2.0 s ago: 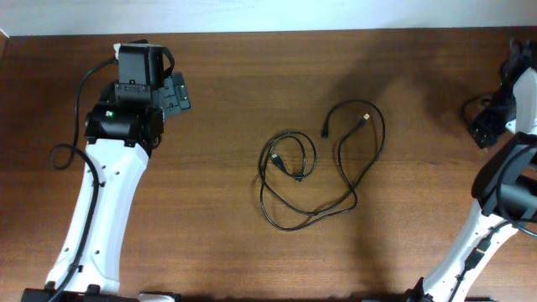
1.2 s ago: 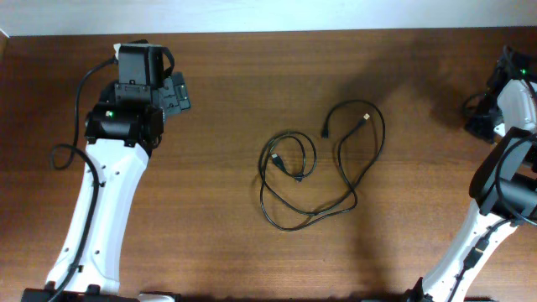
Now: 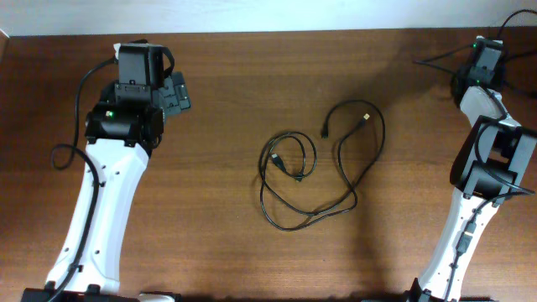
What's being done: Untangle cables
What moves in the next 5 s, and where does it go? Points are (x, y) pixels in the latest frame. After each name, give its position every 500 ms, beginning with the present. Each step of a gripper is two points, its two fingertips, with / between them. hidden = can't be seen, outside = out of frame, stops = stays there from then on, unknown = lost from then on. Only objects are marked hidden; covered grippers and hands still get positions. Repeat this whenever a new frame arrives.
thin black USB cable: (309, 178) (309, 178) (309, 178) (309, 178) (309, 178) (309, 178) (309, 178) (309, 178) (309, 178) (308, 179) (283, 186)
robot's left gripper: (125, 98)/(172, 86) (125, 97)/(172, 86) (124, 95)/(172, 83) (84, 5)/outside (70, 23)/(132, 8) (86, 30)/(147, 19) (89, 35)/(149, 25) (89, 36)/(149, 26) (93, 38)/(153, 29) stops
robot's right gripper: (480, 72)/(498, 74) (457, 53)/(503, 54) (367, 89)/(405, 84) outside (420, 73)/(474, 76) (299, 195)/(327, 169) (261, 241)/(279, 208) (285, 269)/(300, 235) (281, 258)/(292, 221) (280, 236)/(280, 236) (249, 153)/(249, 153)

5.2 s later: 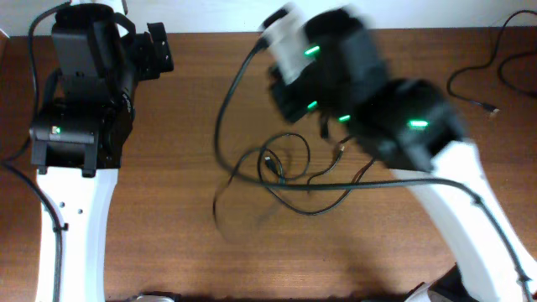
thin black USB cable: (272, 189) (275, 203) (275, 203) (275, 203) (275, 203) (275, 204) (282, 174) (361, 117) hidden hidden hidden
thick black USB cable: (321, 159) (321, 161) (321, 161) (321, 161) (321, 161) (321, 161) (312, 160) (287, 161) stops
robot's left gripper: (94, 38)/(154, 29) (103, 37)/(162, 30) (34, 40)/(97, 18) (38, 40)/(101, 19) (44, 39)/(106, 20) (44, 39)/(107, 20) (44, 39)/(107, 20) (46, 40)/(109, 22) stops
robot's right gripper: (276, 64)/(276, 64) (291, 93)/(291, 93) (235, 176)/(247, 170) (240, 195)/(257, 202) (212, 230)/(233, 233) (216, 234)/(222, 234) (209, 227)/(209, 227) (377, 23)/(377, 23) outside outside outside

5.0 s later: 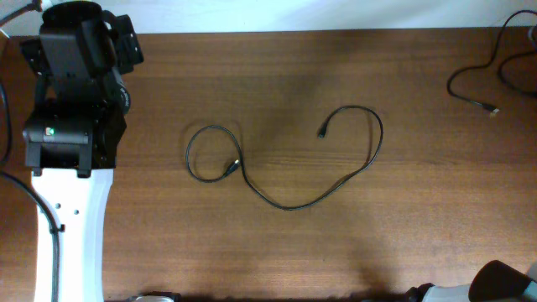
thin black USB cable: hidden (527, 169) (520, 165) hidden hidden (518, 164) (518, 164) (518, 164) (518, 164) hidden hidden
thick black USB cable: (287, 161) (287, 161) (287, 161) (287, 161) (287, 161) (287, 161) (287, 161) (287, 161) (303, 143) (386, 55) (446, 78)
robot's left gripper: (46, 41)/(109, 24) (47, 42)/(110, 25) (47, 43)/(110, 27) (47, 43)/(110, 26) (57, 40)/(120, 25) (59, 40)/(122, 26) (59, 40)/(122, 26) (59, 41)/(122, 27) (59, 41)/(122, 27) (60, 41)/(122, 27) (70, 41)/(132, 29)
robot's right gripper: outside (523, 125)/(523, 125) outside (535, 64)/outside (296, 175)/(314, 145) (280, 267)/(275, 238) (274, 240)/(272, 204) (270, 225)/(266, 189) (263, 203)/(263, 202) outside (388, 13)/(388, 13)

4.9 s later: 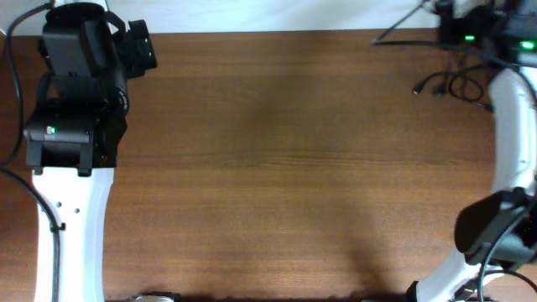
thick black USB cable: (453, 77) (426, 82) (408, 82) (407, 82) (407, 82) (406, 82) (389, 76) (366, 69) (371, 67) (376, 65) (378, 65)
robot's left gripper: (69, 40)/(131, 28) (70, 42)/(132, 30) (71, 42)/(132, 30) (71, 42)/(132, 31) (72, 44)/(133, 33) (72, 45)/(133, 33) (72, 45)/(133, 33) (72, 45)/(133, 33) (73, 45)/(134, 34) (86, 42)/(144, 33) (86, 42)/(144, 33)
robot's right gripper: (428, 6)/(428, 6) (355, 71)/(356, 70) (364, 30)/(397, 9) (458, 54)/(475, 88) (484, 91)/(481, 126) (468, 83)/(473, 118) (464, 113)/(464, 113) (409, 65)/(409, 65) (380, 73)/(408, 79) (291, 83)/(305, 77) (289, 94)/(289, 94)

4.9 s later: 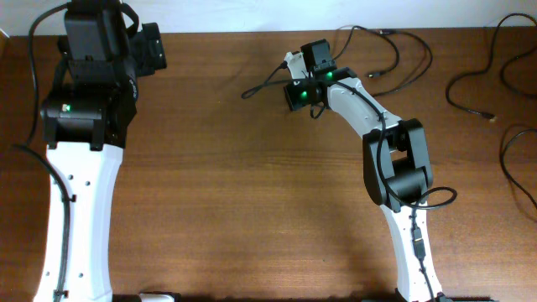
black cable with gold plug: (498, 70) (498, 70) (498, 70) (498, 70) (498, 70) (498, 70) (498, 70) (498, 70) (501, 72) (506, 75) (510, 77)
thick black USB cable: (376, 65) (394, 65) (407, 67) stops
robot's left gripper: (86, 42)/(144, 33) (86, 42)/(144, 33) (86, 42)/(144, 33) (86, 42)/(144, 33) (87, 46)/(145, 37) (88, 50)/(146, 42) (92, 54)/(149, 47) (94, 54)/(150, 47) (94, 54)/(151, 47) (97, 54)/(154, 47) (95, 46)/(152, 38)
robot's right gripper: (288, 95)/(288, 95) (334, 80)/(334, 80) (360, 76)/(360, 76) (368, 50)/(368, 50) (487, 52)/(487, 52) (474, 63)/(474, 63) (478, 75)/(478, 75) (476, 60)/(477, 60) (486, 82)/(486, 82) (496, 67)/(496, 67) outside

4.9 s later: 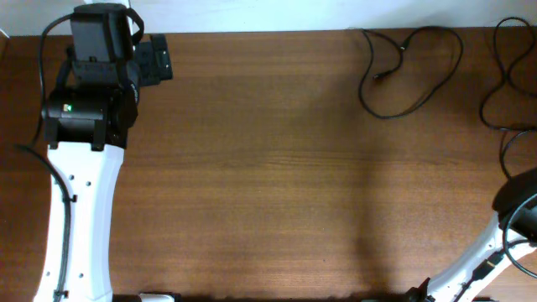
robot's left gripper: (97, 53)/(154, 46) (69, 15)/(131, 0) (3, 29)/(82, 6) outside/(52, 41) outside outside/(50, 176) (92, 177)/(150, 172) (139, 187)/(183, 183) stops
robot's right gripper: outside outside (404, 172)/(457, 151) (366, 206)/(399, 201) (369, 205)/(402, 201) (369, 204)/(402, 201) (369, 204)/(402, 201) (369, 204)/(402, 201) (369, 204)/(402, 201) (369, 204)/(402, 201) (363, 196)/(406, 174)

